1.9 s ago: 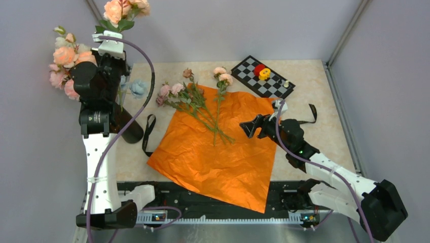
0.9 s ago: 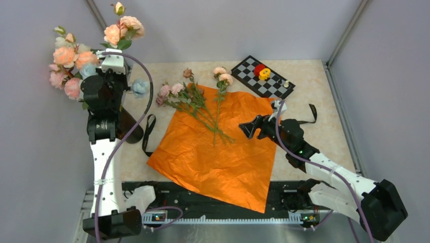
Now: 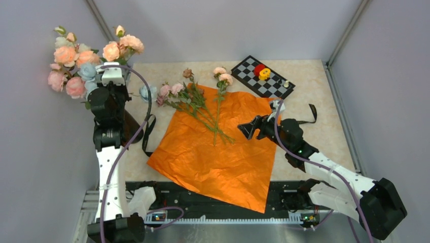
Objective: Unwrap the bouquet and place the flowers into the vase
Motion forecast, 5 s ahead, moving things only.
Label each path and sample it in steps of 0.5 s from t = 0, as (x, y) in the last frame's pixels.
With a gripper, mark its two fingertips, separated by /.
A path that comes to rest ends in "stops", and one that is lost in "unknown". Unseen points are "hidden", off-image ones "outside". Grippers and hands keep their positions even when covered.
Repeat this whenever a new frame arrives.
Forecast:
peach rose stem: (122, 66) (126, 69) (126, 72) (125, 75) stops
robot's left gripper: (117, 80)/(121, 79) (116, 76)/(127, 76) (121, 72)/(124, 72) (120, 80)/(122, 80) (114, 78)/(124, 78) (104, 72)/(131, 72) (107, 59)/(136, 61) (125, 68)/(148, 67) (123, 71)/(145, 68) stops
robot's right gripper: (239, 125)/(251, 121) (239, 125)/(251, 121) (238, 126)/(250, 122) (237, 128)/(248, 123) (236, 128)/(248, 124) (236, 128)/(248, 124) (236, 126)/(247, 122) (225, 122)/(234, 122) (214, 117)/(221, 117) (214, 118)/(218, 118) (216, 115)/(217, 115)

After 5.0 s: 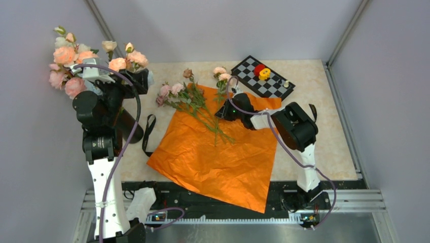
peach rose stem: (220, 96) (219, 86) (220, 71) (216, 54) (199, 63) (196, 65) (194, 65) (188, 63) (175, 57) (149, 58) (113, 70)
robot's left gripper: (124, 72)/(146, 69) (124, 74)/(145, 70) (135, 60)/(156, 57) (189, 57)/(199, 60) (198, 60)/(206, 63) (193, 63)/(203, 66) (196, 64)/(202, 65) (198, 63)/(198, 63) (192, 57)/(192, 57) (150, 51)/(150, 51) (118, 75)/(118, 75)
robot's right gripper: (215, 115)/(217, 115) (217, 112)/(217, 112) (219, 96)/(219, 96) (217, 89)/(217, 89) (207, 101)/(207, 101) (208, 101)/(208, 100) (206, 105)/(206, 105) (206, 106)/(206, 105) (203, 109)/(208, 100) (221, 105)/(230, 96) (246, 106)/(258, 100)

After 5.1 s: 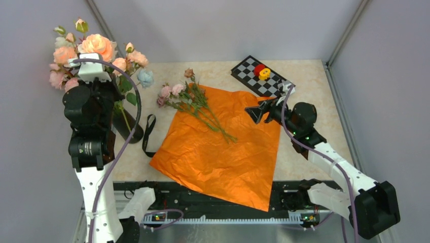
peach rose stem: (109, 72) (103, 63) (103, 61) (105, 64) (113, 76) (116, 81) (118, 86) (120, 89) (122, 91) (124, 93) (124, 95)
robot's left gripper: (113, 74)/(113, 74) (100, 58)/(100, 58) (100, 54)/(100, 54) (102, 57)/(102, 57) (110, 72)/(110, 72) (113, 83)/(113, 83) (115, 89)/(115, 89) (115, 91)/(119, 90) (116, 97)/(128, 95) (112, 101)/(134, 96) (119, 105)/(142, 101)

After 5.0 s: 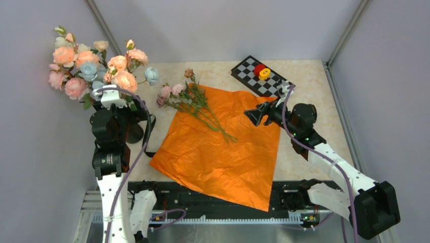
brown rose stem: (202, 101) (202, 101) (202, 101) (202, 101) (202, 101) (202, 101) (201, 101) (201, 100) (204, 92) (208, 73) (200, 72)
robot's left gripper: (120, 105)/(143, 101) (140, 115)/(161, 114) (158, 117)/(176, 119) (157, 117)/(176, 119) (156, 117)/(175, 119) (155, 117)/(174, 119) (155, 117)/(174, 118) (155, 117)/(174, 118) (158, 117)/(177, 119) (176, 115)/(191, 119) (185, 89)/(193, 93)
robot's right gripper: (245, 111)/(256, 105) (244, 110)/(255, 106) (221, 119)/(229, 116) (212, 119)/(217, 118) (210, 116)/(215, 115) (207, 114)/(210, 113) (204, 113)/(206, 113) (205, 112)/(205, 112) (206, 106)/(207, 105) (212, 93)/(212, 93) (206, 96)/(206, 96)

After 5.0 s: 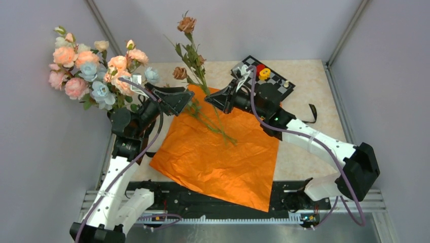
brown rose stem: (199, 72) (189, 82) (184, 87) (183, 88) (182, 85) (170, 79) (141, 77) (112, 74) (91, 62) (76, 54) (65, 65)
robot's left gripper: (185, 87)/(193, 91) (185, 82)/(193, 85) (186, 82)/(191, 84) (187, 83)/(189, 83) (186, 82)/(188, 83) (180, 80)/(182, 81) (151, 75)/(155, 76) (109, 77)/(113, 77) (80, 66)/(85, 65) (70, 63)/(74, 61) (60, 69)/(63, 66)
robot's right gripper: (205, 98)/(205, 98) (199, 107)/(199, 107) (196, 111)/(196, 110) (195, 111)/(195, 111) (194, 113)/(198, 107) (205, 109)/(215, 98) (244, 101)/(258, 95) (265, 103)/(280, 102) (268, 104)/(283, 104) (269, 103)/(284, 103) (267, 105)/(281, 104)

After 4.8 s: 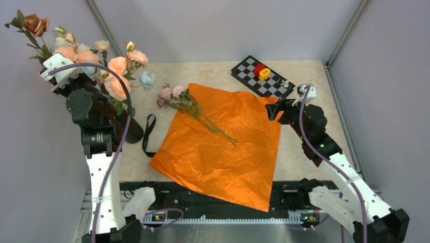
brown rose stem: (65, 66) (59, 68) (66, 75) (79, 85) (88, 94) (90, 97) (96, 101) (99, 105) stops
robot's left gripper: (59, 71)/(63, 68) (51, 65)/(55, 62) (67, 76)/(70, 74) (79, 87)/(81, 85) (88, 95)/(91, 92) (86, 100)/(93, 93) (88, 99)/(91, 96) (99, 105)/(102, 103) (96, 112)/(112, 100) (106, 124)/(125, 110) (123, 121)/(143, 112)
robot's right gripper: (267, 104)/(282, 103) (266, 106)/(280, 105) (265, 106)/(279, 106) (264, 108)/(278, 107) (264, 108)/(277, 108) (264, 108)/(277, 108) (262, 109)/(275, 108) (261, 110)/(274, 110) (260, 111)/(273, 110) (259, 111)/(273, 110) (254, 116)/(267, 114)

